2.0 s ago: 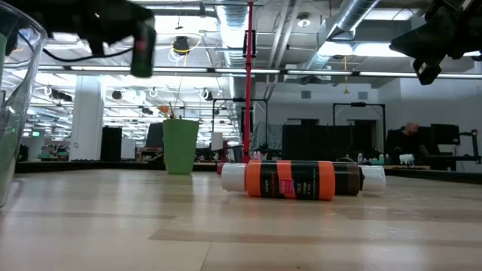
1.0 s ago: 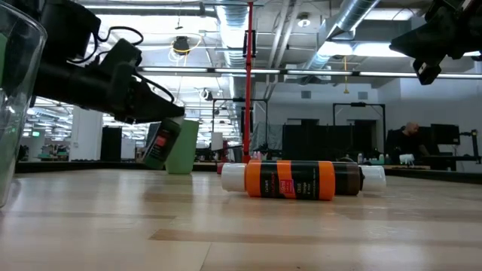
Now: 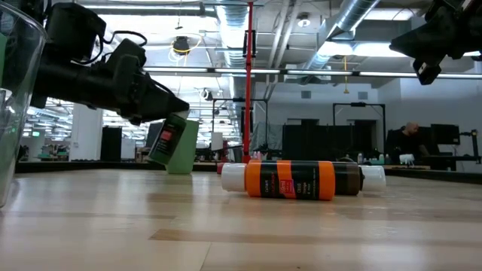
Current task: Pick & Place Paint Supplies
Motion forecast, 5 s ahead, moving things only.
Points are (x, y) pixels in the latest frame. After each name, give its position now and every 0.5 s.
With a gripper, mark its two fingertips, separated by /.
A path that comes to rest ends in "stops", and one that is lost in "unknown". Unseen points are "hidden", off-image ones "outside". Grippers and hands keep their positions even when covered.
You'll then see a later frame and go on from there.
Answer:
green paint bottle: (169, 137) (186, 150) (185, 150) (185, 150) (184, 150) (181, 149) (180, 150) (184, 79) hidden hidden hidden
robot's left gripper: (188, 112)/(189, 108) (187, 115)/(188, 111) (196, 69)/(196, 56) (200, 72)/(203, 57) (198, 123)/(200, 113) (192, 126)/(193, 118) (185, 128)/(185, 124) (197, 81)/(196, 75) outside outside outside

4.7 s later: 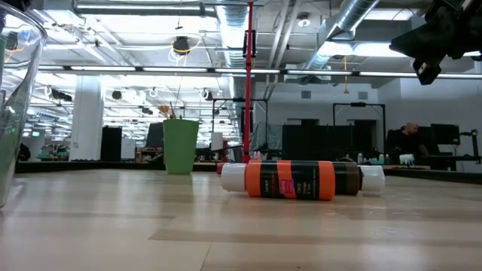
robot's left gripper: outside outside outside outside outside outside outside outside outside (213, 71)/(206, 52) (235, 105)/(221, 95)

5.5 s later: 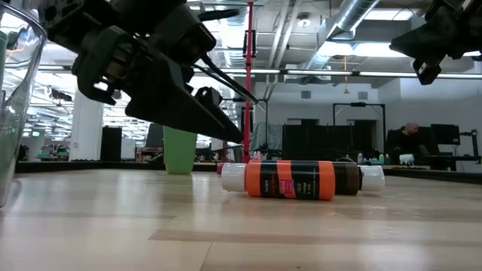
orange paint bottle: (279, 179) (279, 179) (279, 179) (279, 179) (279, 179) (280, 179) (272, 164) (230, 90) (189, 16) hidden hidden
robot's left gripper: (241, 140)/(222, 133) (245, 143)/(228, 138) (239, 162)/(221, 161) (240, 167)/(225, 168) (247, 177)/(232, 180) (249, 178)/(239, 181) (247, 179)/(242, 180) (229, 116)/(224, 114) (143, 6)/outside outside outside

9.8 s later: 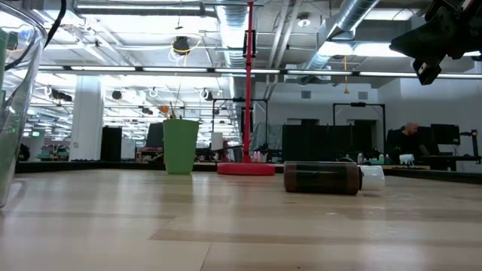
blue paint bottle: hidden hidden hidden hidden hidden hidden hidden hidden hidden (309, 166) (230, 164)
robot's left gripper: outside outside outside outside (247, 43)/(256, 16) (290, 93)/(300, 76) (300, 131)/(311, 124) (309, 151)/(319, 148) (298, 178)/(305, 179) (288, 178)/(294, 178) (200, 165)/(199, 164)

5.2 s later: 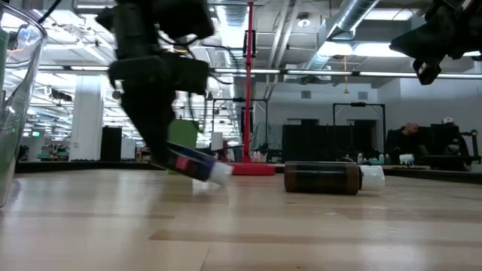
blue paint bottle: (191, 163) (175, 168) (158, 172) (160, 172) (160, 172) (158, 172) (162, 171) (215, 104) (227, 81) (222, 105) (230, 131)
robot's left gripper: (165, 163)/(162, 161) (127, 175)/(123, 171) (159, 147)/(155, 130) (206, 153)/(209, 139) (210, 163)/(213, 161) (201, 178)/(202, 179) (198, 180)/(199, 180) (260, 73)/(265, 68) (230, 60)/(233, 53) (234, 93)/(237, 88) (248, 119)/(252, 115)

